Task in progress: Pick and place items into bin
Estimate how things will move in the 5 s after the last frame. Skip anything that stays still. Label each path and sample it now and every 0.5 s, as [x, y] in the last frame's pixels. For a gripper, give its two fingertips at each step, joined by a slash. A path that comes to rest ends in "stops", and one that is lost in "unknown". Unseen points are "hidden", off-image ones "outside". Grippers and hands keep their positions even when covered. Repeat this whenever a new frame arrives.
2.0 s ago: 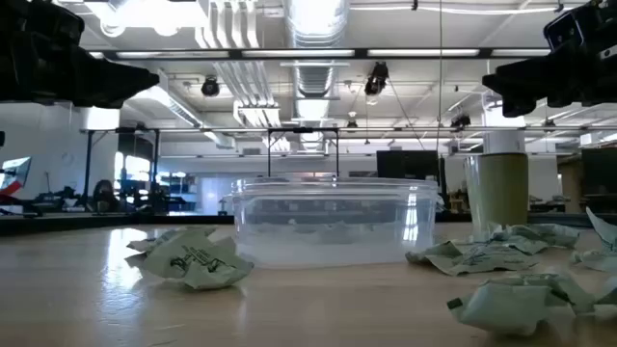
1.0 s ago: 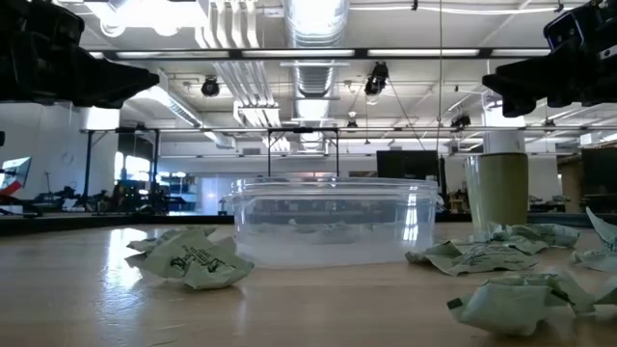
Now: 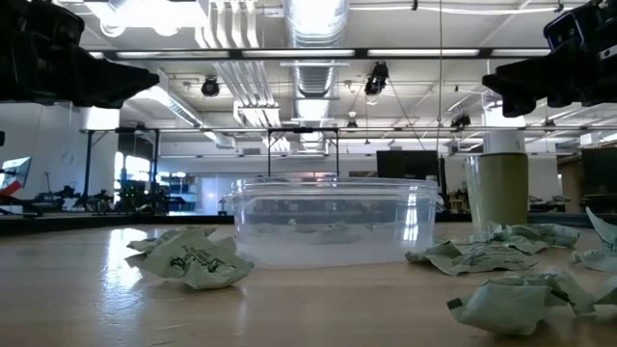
robot's left gripper: [158, 91]/[150, 89] [158, 91]/[150, 89] [158, 91]/[150, 89] [158, 91]/[150, 89] [158, 91]/[150, 89] [158, 91]/[150, 89] [158, 91]/[150, 89] [159, 78]/[150, 68] [163, 77]/[148, 74] [198, 134]/[189, 135] [214, 192]/[203, 199]
robot's right gripper: [494, 74]/[483, 81] [494, 74]/[483, 81] [495, 74]/[484, 81] [494, 74]/[484, 81] [494, 74]/[484, 81] [494, 74]/[483, 81] [494, 73]/[484, 81] [495, 72]/[484, 81] [510, 56]/[495, 65] stops

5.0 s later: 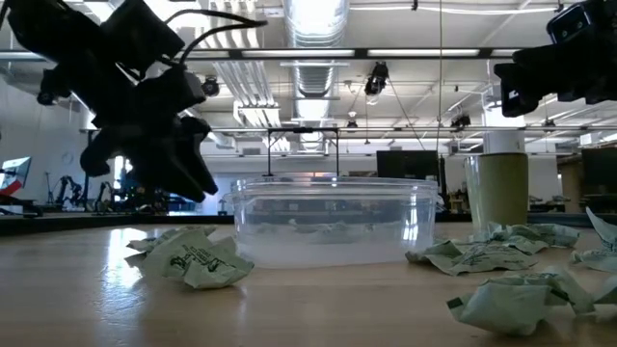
small crumpled green wrapper: [193, 235] [193, 235] [197, 233] [213, 184] [266, 126] [311, 168] [332, 208] [344, 234] stops
robot's left gripper: [214, 192]/[203, 199] [199, 214]/[191, 220] [198, 232]/[190, 238] [209, 195]/[209, 195] [253, 125]/[253, 125] [307, 196]/[307, 196] [320, 187]/[310, 190] [291, 102]/[272, 101] [228, 80]/[216, 83] [205, 99]/[195, 103] [201, 106]/[191, 111]
robot's right gripper: [511, 59]/[496, 69] [514, 58]/[498, 68] [514, 58]/[498, 68] [514, 59]/[498, 69] [514, 59]/[498, 70] [512, 68]/[496, 78] [528, 61]/[508, 72] [557, 77]/[531, 86] [527, 124]/[507, 128] [524, 205]/[508, 201] [520, 217]/[508, 211]

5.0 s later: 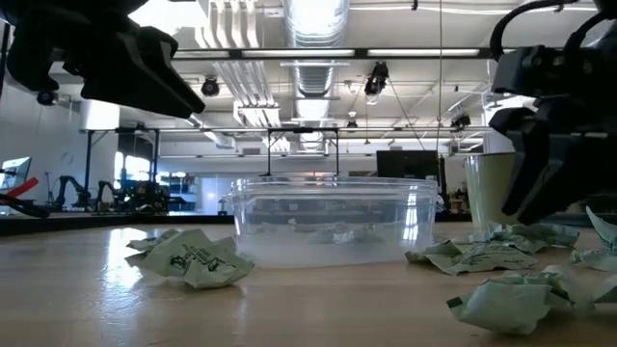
crumpled green wrapper: [546, 236] [548, 236] [548, 234] [475, 133] [426, 125] [393, 180] [366, 226] [362, 238] stops
robot's left gripper: [201, 106]/[191, 111] [201, 107]/[191, 111] [201, 107]/[191, 111] [202, 107]/[191, 111] [206, 101]/[196, 104] [204, 104]/[193, 106] [201, 109]/[190, 112] [167, 149]/[145, 147] [144, 216]/[113, 223] [163, 238]/[134, 253] [154, 246]/[142, 252]
robot's right gripper: [520, 217]/[508, 211] [539, 238]/[530, 233] [529, 231]/[529, 231] [436, 127]/[436, 127] [409, 83]/[409, 83] [372, 137]/[372, 137] [383, 134]/[369, 132] [440, 99]/[416, 99] outside outside/[521, 1] outside/[523, 4]

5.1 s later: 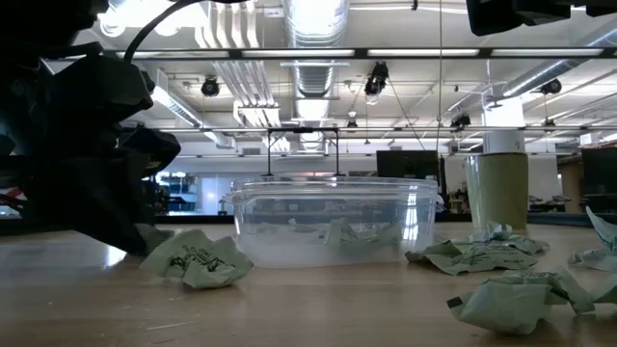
crumpled green wrapper: [151, 242] [148, 200] [232, 94] [295, 103] [284, 225] [281, 244] stops
pointed crumpled green wrapper: [606, 230] [606, 230] [606, 230] [606, 230] [606, 230] [606, 230] [606, 230] [606, 230] [608, 229] [609, 229] [544, 186]
robot's left gripper: [151, 248]/[144, 251] [146, 204]/[145, 204] [235, 110]/[234, 111] [291, 120]/[290, 120] [307, 125]/[300, 131] [299, 45]/[293, 48] [271, 69]/[263, 71] [270, 71]/[262, 71] [268, 75]/[260, 76] stops
robot's right gripper: outside/[523, 5] [552, 22]/[530, 28] [549, 25]/[528, 31] [545, 40]/[526, 45] [548, 51]/[530, 55] [582, 147]/[567, 150] outside/[615, 191] outside/[588, 211] outside/[590, 248] outside/[600, 229] [593, 209]/[592, 209]

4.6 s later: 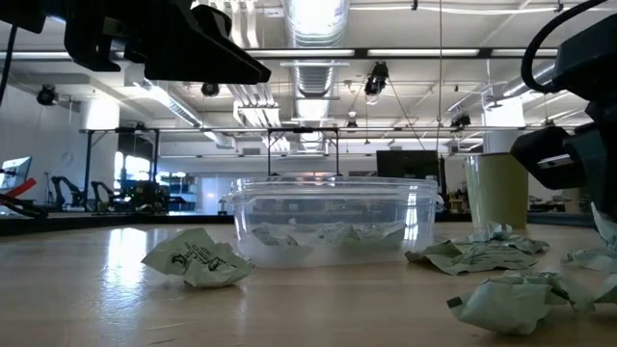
pointed crumpled green wrapper: [609, 228] [527, 175] [445, 122] [388, 133] [378, 200] [376, 243] stops
robot's left gripper: [268, 76]/[259, 78] [268, 76]/[259, 78] [264, 82]/[255, 85] [241, 110]/[230, 112] [230, 126]/[219, 129] [205, 160]/[182, 163] [198, 216]/[174, 226] [204, 240]/[179, 254] [195, 251]/[185, 256] [188, 246]/[188, 246] [177, 210]/[177, 210]
robot's right gripper: [614, 230]/[605, 230] [560, 182]/[560, 182] [428, 97]/[428, 97] [378, 126]/[378, 126] [377, 131]/[371, 129] [427, 105]/[405, 101] [553, 4]/[508, 16] [583, 2]/[539, 14] [580, 9]/[543, 20] [577, 17]/[548, 25] [577, 21]/[549, 29]

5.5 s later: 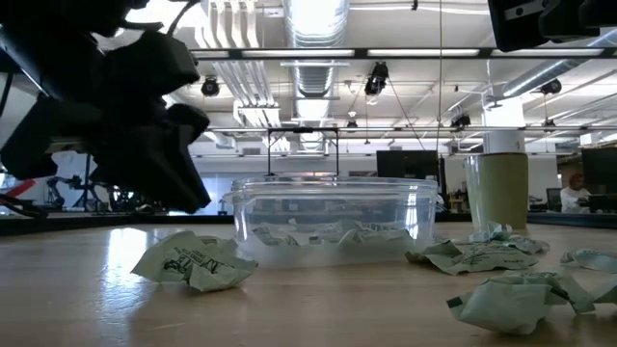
crumpled green wrapper: [209, 250] [211, 250] [206, 243] [197, 231] [233, 154] [281, 162] [300, 236] stops
robot's left gripper: [205, 204]/[197, 209] [208, 232]/[188, 239] [201, 245]/[191, 248] [199, 232]/[199, 232] [248, 144]/[248, 144] [287, 119]/[287, 119] [303, 123]/[289, 124] [347, 107]/[335, 105] [356, 87]/[344, 82] [271, 62]/[252, 54] [249, 81]/[228, 72]
robot's right gripper: [578, 22]/[547, 29] [575, 23]/[550, 30] [576, 27]/[551, 33] [576, 30]/[551, 36] [576, 30]/[552, 36] [576, 33]/[553, 39] [578, 42]/[555, 48] [576, 48]/[553, 53] [584, 97]/[563, 101] [548, 158]/[532, 158] [549, 241]/[516, 234]

